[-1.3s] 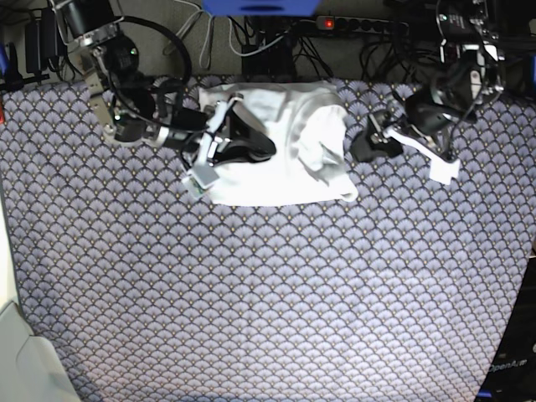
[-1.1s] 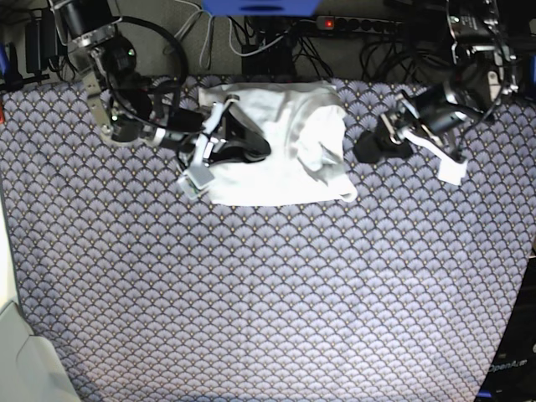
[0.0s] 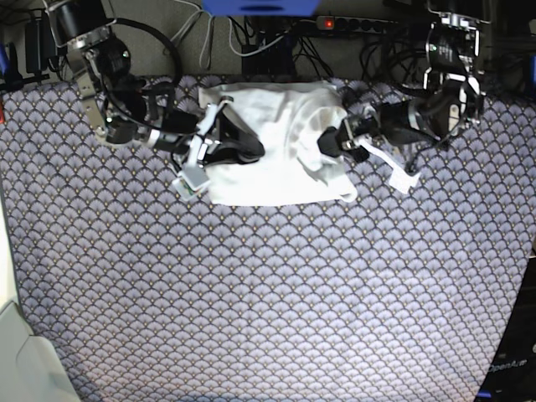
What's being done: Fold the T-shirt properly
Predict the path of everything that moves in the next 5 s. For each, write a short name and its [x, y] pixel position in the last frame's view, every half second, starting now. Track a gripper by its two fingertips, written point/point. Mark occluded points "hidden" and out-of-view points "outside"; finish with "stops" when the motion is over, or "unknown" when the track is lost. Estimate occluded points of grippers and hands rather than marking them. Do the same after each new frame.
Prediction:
white T-shirt: [276, 145] [270, 148] [264, 150] [261, 150] [255, 155] [241, 167] [227, 179] [220, 186] [215, 185] [211, 187] [209, 189]
robot's left gripper: [341, 141]/[320, 149] [326, 139]/[306, 148] [312, 148]/[292, 154] [305, 146]/[299, 148] [305, 162]/[300, 163] [287, 194]/[281, 192] [260, 214]/[256, 209] [247, 230]/[244, 225] [222, 227]/[221, 222] [204, 222]/[205, 217] [206, 218]/[206, 213]
robot's right gripper: [261, 153]/[257, 157] [258, 154]/[255, 158] [256, 153]/[252, 157] [253, 152]/[249, 155] [241, 153]/[237, 156] [213, 153]/[209, 157] [207, 148]/[203, 151] [141, 166]/[137, 168] [90, 165]/[86, 167] stops

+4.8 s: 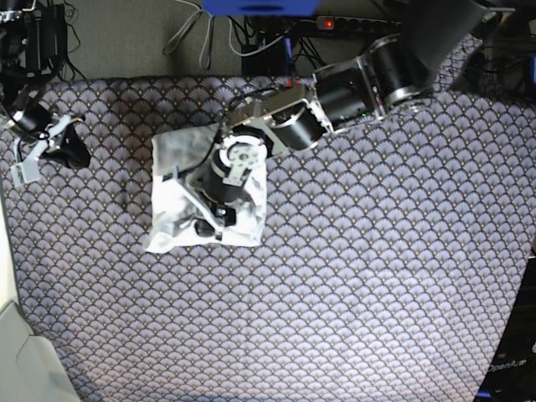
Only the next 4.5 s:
robot's left gripper: [206, 218]/[206, 213] [204, 240]/[201, 219] [223, 317]/[209, 297] [240, 285]/[225, 266] [375, 268]/[369, 266] [451, 212]/[450, 212] [486, 176]/[485, 176] [504, 137]/[502, 137] [435, 41]/[434, 41] outside
robot's right gripper: [89, 164]/[84, 166] [90, 165]/[85, 166] [90, 166]/[86, 167] [97, 168]/[92, 170] [115, 190]/[110, 193] [173, 168]/[169, 171] [167, 135]/[163, 138] [132, 120]/[127, 123] [117, 32]/[112, 34] outside

